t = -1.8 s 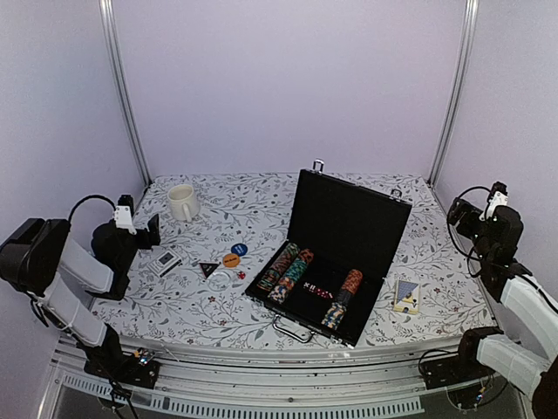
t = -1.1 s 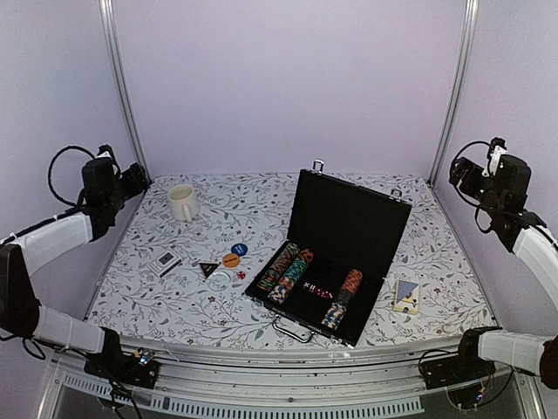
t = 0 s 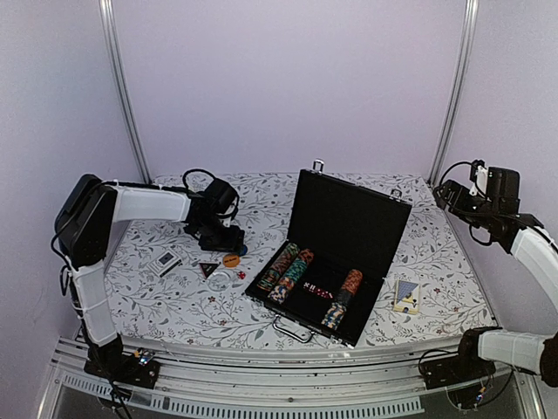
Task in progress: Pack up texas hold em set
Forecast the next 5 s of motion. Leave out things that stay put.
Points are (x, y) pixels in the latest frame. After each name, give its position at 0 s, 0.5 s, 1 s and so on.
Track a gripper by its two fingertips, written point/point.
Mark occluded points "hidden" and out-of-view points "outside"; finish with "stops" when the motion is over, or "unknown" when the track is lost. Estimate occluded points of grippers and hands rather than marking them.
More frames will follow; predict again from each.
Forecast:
robot's left gripper: (221, 249)/(242, 251) (221, 257)/(240, 261) (223, 256)/(239, 259) (229, 260)/(242, 263) (225, 240)/(247, 243) (154, 176)/(183, 172) (121, 198)/(154, 202) (123, 200)/(155, 204) (125, 200)/(156, 204) (127, 202)/(158, 206) (128, 203)/(159, 207)
robot's right gripper: (434, 190)/(459, 205) (434, 188)/(459, 201) (435, 189)/(459, 202) (435, 197)/(460, 210) (410, 176)/(436, 184) (298, 213)/(329, 209) (246, 247)/(271, 239) (233, 256)/(256, 243) (237, 259)/(258, 244) (233, 256)/(251, 241) (231, 255)/(244, 243)

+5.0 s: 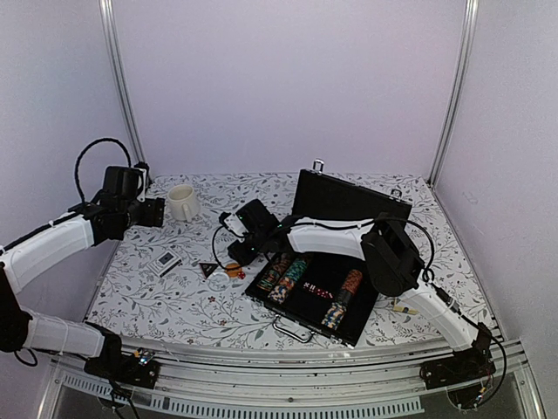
robot's left gripper: (129, 203)/(160, 207) (129, 203)/(160, 207) (129, 203)/(160, 207) (131, 203)/(162, 208) (131, 203)/(162, 208) (130, 203)/(161, 208) (131, 203)/(162, 208) (132, 202)/(163, 206) (134, 169)/(166, 170) (135, 177)/(166, 179) (137, 178)/(169, 180)
robot's right gripper: (231, 255)/(243, 244) (230, 264)/(241, 254) (229, 269)/(240, 259) (226, 260)/(238, 250) (263, 269)/(276, 259) (295, 297)/(309, 288) (297, 302)/(313, 292) (297, 299)/(317, 288) (247, 260)/(269, 247) (233, 276)/(250, 265) (233, 276)/(248, 269)

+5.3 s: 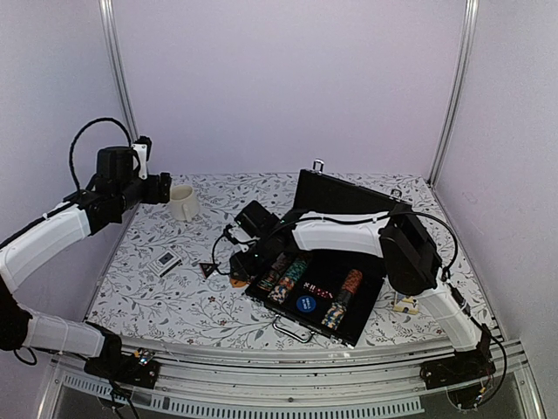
orange round button: (238, 279) (238, 279) (238, 280) (238, 282) (237, 288) (234, 296) (233, 304) (232, 311) (231, 315) hidden hidden
robot's left gripper: (139, 178)/(170, 181) (141, 180)/(172, 183) (143, 181)/(174, 184) (144, 181)/(175, 185) (146, 182)/(177, 186) (148, 183)/(179, 187) stops
robot's right gripper: (233, 276)/(247, 269) (230, 278)/(243, 271) (232, 276)/(245, 269) (232, 279)/(244, 272) (227, 286)/(238, 279) (222, 294)/(233, 287) (222, 301)/(232, 293) (223, 311)/(234, 303) (220, 321)/(233, 310) (223, 331)/(236, 314) (229, 332)/(242, 313)

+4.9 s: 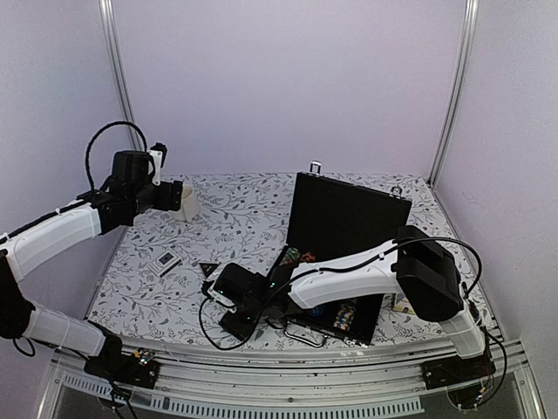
robot's right gripper: (229, 332)/(242, 313) (227, 329)/(239, 311) (226, 328)/(236, 313) (236, 327)/(246, 312) (240, 323)/(252, 309) (257, 310)/(270, 297) (296, 289)/(311, 279) (317, 277)/(333, 270) (319, 276)/(334, 269) stops

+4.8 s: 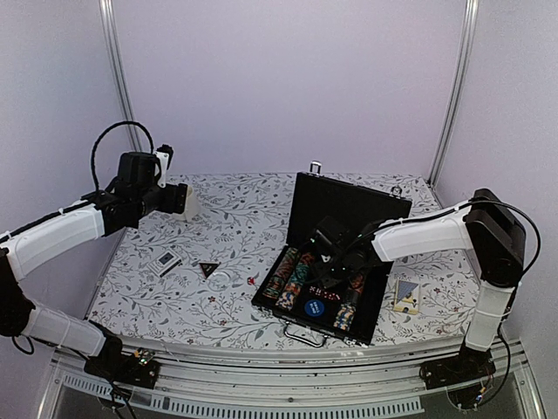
robot's right gripper: (318, 278)/(338, 270) (287, 255)/(310, 248) (243, 278)/(263, 271) (240, 283)/(256, 277) (239, 284)/(253, 278) (243, 281)/(253, 277) (245, 281)/(252, 278) (243, 275)/(247, 274) (273, 261)/(277, 260) (318, 287)/(322, 287) (318, 274)/(322, 276)

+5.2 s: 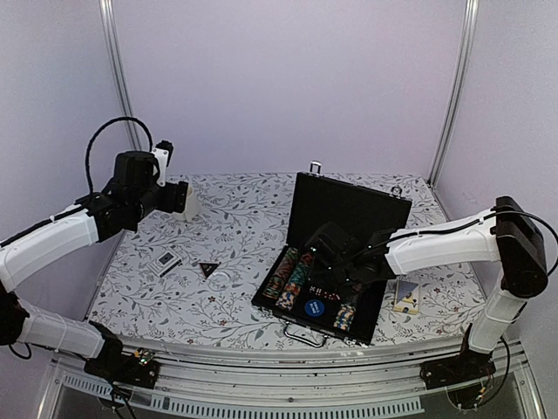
robot's left gripper: (152, 180)/(185, 188) (154, 182)/(186, 190) (155, 183)/(187, 191) (155, 183)/(188, 191) (157, 183)/(189, 192) (157, 183)/(189, 192) (158, 184)/(190, 193) (158, 184)/(190, 193) (158, 184)/(191, 193) (160, 185)/(192, 194) (163, 186)/(194, 196)
robot's right gripper: (314, 278)/(318, 280) (306, 280)/(310, 281) (304, 282)/(309, 284) (308, 285)/(312, 286) (308, 284)/(314, 286) (310, 283)/(320, 286) (308, 282)/(318, 285) (302, 281)/(312, 284) (300, 278)/(314, 281) (303, 300)/(319, 294) (305, 304)/(314, 297)

